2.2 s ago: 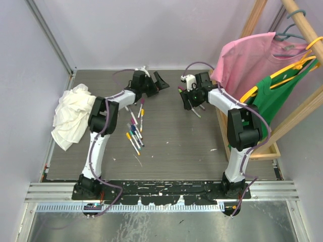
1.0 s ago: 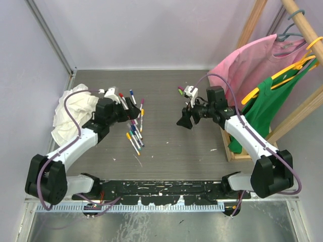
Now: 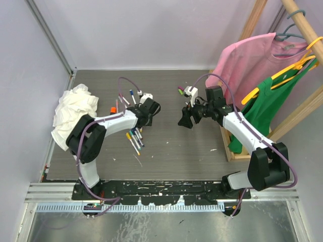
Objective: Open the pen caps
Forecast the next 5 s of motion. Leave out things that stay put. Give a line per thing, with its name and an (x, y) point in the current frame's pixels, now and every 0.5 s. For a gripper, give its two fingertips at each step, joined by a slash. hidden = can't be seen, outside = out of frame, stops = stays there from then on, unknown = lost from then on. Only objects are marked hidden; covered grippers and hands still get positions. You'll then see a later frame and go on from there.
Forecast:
white marker body with yellow end: (142, 122) (142, 122) (143, 122) (149, 118) (161, 124) (163, 120) (165, 120) (165, 119) (164, 120) (165, 125) (165, 126)
yellow pen cap: hidden hidden hidden (150, 107) (160, 110) (160, 107) (162, 107) (161, 106) (159, 107) (158, 113) (159, 113)
robot's left gripper: (139, 120)/(147, 121) (139, 121)/(144, 121) (142, 121)/(143, 121) (149, 118)/(150, 118) (160, 123)/(161, 123) (163, 119)/(164, 119) (165, 120)/(166, 120) (164, 119)/(167, 120) (144, 112)/(154, 117) (154, 114)/(159, 116) (158, 112)/(161, 113)
robot's right gripper: (179, 123)/(185, 115) (179, 123)/(185, 115) (179, 123)/(185, 114) (177, 122)/(183, 114) (173, 125)/(175, 120) (167, 128)/(168, 122) (165, 130)/(165, 127) (165, 129)/(165, 129) (165, 130)/(165, 129) (166, 134)/(166, 134) (166, 135)/(166, 134)

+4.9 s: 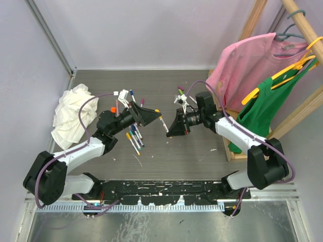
white marker body with yellow end: (165, 126) (165, 126) (166, 127) (168, 130) (167, 131) (165, 128) (173, 125) (186, 114) (188, 113) stops
yellow pen cap: (158, 113) (159, 113) (159, 114) (160, 119) (159, 120) (143, 102) (127, 92) (132, 112) (133, 117) (134, 121) (136, 123)
robot's left gripper: (158, 112)/(161, 113) (161, 113)/(161, 113) (161, 114)/(162, 114) (162, 119)/(163, 119) (160, 119)/(161, 119) (143, 100)/(144, 100) (128, 88)/(128, 88) (132, 113)/(132, 112) (134, 117)/(135, 116) (135, 120)/(136, 120) (137, 122)/(138, 122)
robot's right gripper: (166, 135)/(166, 134) (166, 135)/(166, 134) (166, 136)/(166, 132) (165, 133)/(165, 130) (164, 132)/(164, 131) (163, 130)/(163, 129) (169, 128)/(170, 127) (188, 113)/(189, 112) (189, 113)/(190, 112) (190, 115)/(192, 113) (189, 116)/(192, 113)

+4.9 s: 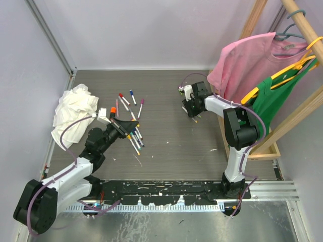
yellow pen cap: (136, 123) (139, 125) (152, 110) (167, 100) (176, 95) stops
robot's left gripper: (137, 122)/(137, 122) (140, 124)/(141, 124) (153, 110)/(154, 110) (171, 96)/(171, 96) (177, 95)/(178, 95) (177, 96)/(178, 96) (177, 97)/(181, 95) (175, 96)/(179, 94) (160, 103)/(167, 102) (135, 119)/(146, 121) (124, 139)/(135, 136)
robot's right gripper: (189, 116)/(192, 114) (187, 112)/(190, 110) (184, 108)/(187, 105) (188, 108)/(191, 104) (191, 107)/(194, 104) (190, 108)/(193, 105) (190, 108)/(193, 105) (190, 109)/(193, 106) (189, 113)/(191, 109) (183, 125)/(186, 117) (179, 130)/(182, 122)

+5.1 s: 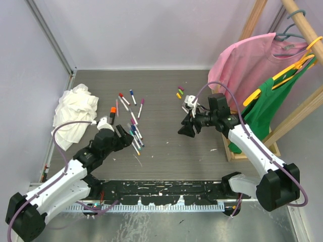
white marker body with yellow end: (134, 145) (134, 145) (134, 145) (133, 146) (131, 147) (136, 146) (144, 145) (151, 143) (158, 138) (165, 133) (169, 129)
yellow pen cap: hidden hidden hidden hidden hidden hidden hidden (151, 130) (158, 125) (164, 119) (168, 116)
robot's left gripper: (122, 141)/(132, 137) (125, 139)/(130, 136) (130, 142)/(134, 140) (131, 143)/(134, 142) (130, 145)/(133, 144) (128, 147)/(129, 146) (135, 140)/(136, 140) (152, 141)/(153, 141) (159, 136)/(160, 136) (164, 131)/(165, 131) (170, 127)/(171, 127)
robot's right gripper: (178, 132)/(181, 123) (179, 130)/(183, 121) (180, 131)/(183, 122) (180, 131)/(183, 122) (180, 131)/(183, 123) (179, 132)/(182, 124) (175, 132)/(177, 123) (174, 132)/(176, 124) (174, 133)/(174, 125) (170, 139)/(169, 131) (167, 137)/(167, 132)

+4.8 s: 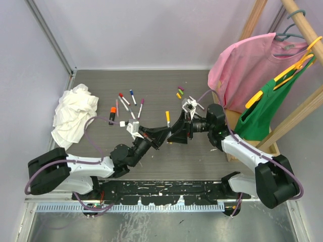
yellow pen cap: (168, 116) (168, 116) (167, 116) (166, 117) (166, 118) (166, 119) (164, 121) (162, 122) (166, 121) (166, 119) (166, 118)
robot's left gripper: (169, 127)/(170, 127) (170, 126)/(171, 127) (160, 125)/(168, 129) (145, 118)/(155, 119) (155, 118)/(168, 116) (161, 118)/(168, 116) (165, 118)/(167, 117) (161, 119)/(163, 119) (165, 117)/(167, 117) (165, 119)/(169, 118) (166, 119)/(171, 118)

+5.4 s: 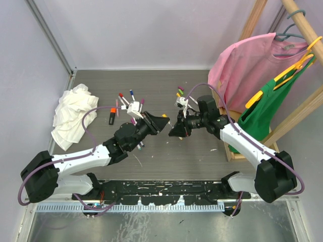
white marker body with yellow end: (174, 129) (171, 123) (175, 124) (182, 122) (189, 115) (188, 118) (186, 120) stops
yellow pen cap: (166, 118) (157, 105) (143, 104) (132, 110) (133, 119) (133, 123) (136, 124) (143, 120) (158, 108) (169, 102) (173, 101)
robot's left gripper: (167, 118)/(169, 118) (163, 113)/(163, 113) (129, 81)/(129, 81) (134, 114)/(135, 114) (133, 120)/(134, 120) (135, 123)/(135, 123) (137, 124)/(137, 124) (143, 124)/(143, 123) (159, 109)/(160, 108) (173, 99)/(174, 99) (172, 103)/(175, 101)
robot's right gripper: (169, 134)/(169, 133) (167, 129)/(168, 128) (170, 132)/(170, 131) (184, 127)/(185, 126) (188, 121)/(189, 120) (188, 122)/(190, 121) (187, 122)/(190, 120) (186, 120)/(190, 117) (184, 115)/(188, 111) stops

